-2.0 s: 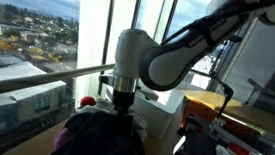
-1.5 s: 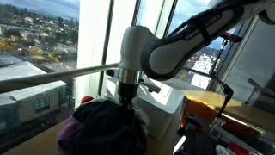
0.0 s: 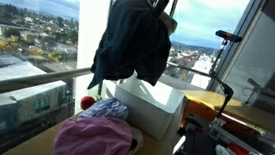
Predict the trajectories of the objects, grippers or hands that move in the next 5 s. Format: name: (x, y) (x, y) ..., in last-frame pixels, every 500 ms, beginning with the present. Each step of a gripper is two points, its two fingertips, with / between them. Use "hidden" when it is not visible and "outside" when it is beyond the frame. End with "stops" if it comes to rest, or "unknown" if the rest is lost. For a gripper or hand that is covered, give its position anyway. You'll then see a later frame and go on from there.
dark navy garment: (131, 41) (142, 67) (152, 92) (159, 99) (163, 102) (163, 102) (163, 102) (163, 102) hidden hidden hidden
light grey garment: (159, 28) (164, 58) (169, 89) (172, 97) (174, 100) (174, 99) (174, 99) (174, 99) hidden hidden hidden
bright pink garment: (93, 138) (93, 138) (93, 138) (93, 138) (93, 138) (93, 138) (93, 138) (93, 138) (94, 137) (95, 135) (104, 131)
white plastic basket: (146, 105) (146, 105) (146, 105) (149, 103) (151, 102) stops
gripper: (144, 23)/(144, 23) (156, 55)/(156, 55) (157, 86)/(157, 86) (162, 98)/(162, 98) (167, 100)/(167, 100) (159, 88)/(160, 93) (144, 61)/(146, 70) (115, 71)/(120, 87) (111, 101)/(116, 118) (115, 123)/(120, 141) (121, 124)/(124, 134)

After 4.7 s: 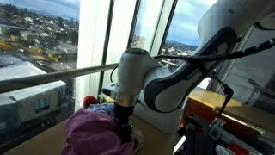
bright pink garment: (95, 135) (110, 127) (117, 120) (119, 103) (131, 74) (150, 41) (156, 35) (161, 27) (167, 14) (170, 9) (172, 10)
blue patterned garment: (104, 113) (110, 110) (114, 107) (115, 101) (123, 87) (136, 65) (140, 61) (145, 54) (151, 43) (153, 37) (154, 37)
red plush with green leaves: (92, 102) (92, 102) (92, 102) (92, 102) (94, 102) (98, 101) (102, 99) (109, 94) (115, 84) (121, 75) (127, 71)
gripper: (117, 124)/(121, 140) (126, 120)/(128, 125) (132, 102)/(132, 102) (131, 85)/(131, 85) (140, 45)/(140, 45) (159, 24)/(159, 24) (163, 24)/(163, 24) (166, 19)/(166, 19) (174, 1)/(174, 1) outside outside

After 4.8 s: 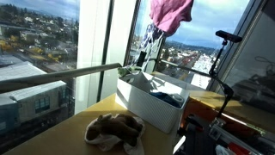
bright pink garment: (171, 11) (174, 8) (177, 6) (180, 4) (182, 13) (174, 41) (165, 75) (160, 93) stops
blue patterned garment: (153, 38) (156, 35) (159, 33) (162, 31) (165, 41) (154, 68) (151, 79) (150, 85) (150, 85) (150, 85) hidden
red plush with green leaves: (126, 71) (129, 70) (132, 69) (138, 70) (150, 81) (148, 89) hidden hidden hidden hidden hidden
gripper: outside outside outside outside outside (178, 24)/(178, 24) (171, 48)/(172, 49) (168, 34)/(170, 40) (147, 41)/(154, 53) (131, 83)/(139, 99) (122, 107)/(128, 124)

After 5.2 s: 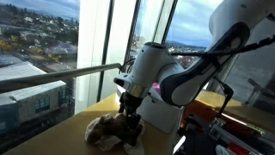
brown plush moose: (115, 129) (115, 127) (115, 126) (118, 120) (122, 104) (125, 66) (140, 63) (156, 62) (168, 66) (163, 76) (159, 88)
pale pink cloth: (115, 136) (115, 134) (116, 132) (118, 128) (120, 120) (121, 94) (137, 87) (153, 81) (165, 79) (161, 84) (161, 89)
gripper: (120, 113)/(126, 129) (120, 119)/(125, 134) (120, 120)/(123, 132) (124, 118)/(124, 121) (127, 105)/(127, 105) (129, 75)/(129, 75) (151, 43)/(151, 43) (168, 55)/(168, 55) (170, 71)/(170, 71) (166, 80)/(166, 80) (162, 94)/(162, 94)

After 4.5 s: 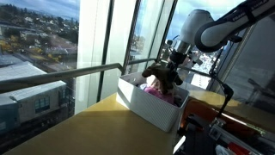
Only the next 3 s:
brown plush moose: (162, 76) (159, 88) (160, 93) (161, 95) (156, 91) (155, 92) (155, 93)
pale pink cloth: (161, 84) (161, 90) (160, 90) (160, 90) (160, 89) stops
gripper: (166, 80)/(166, 80) (163, 95)/(163, 95) (164, 104)/(164, 104) (165, 107)/(165, 108) (160, 88)/(161, 94) (159, 55)/(161, 61) (159, 52)/(160, 58)

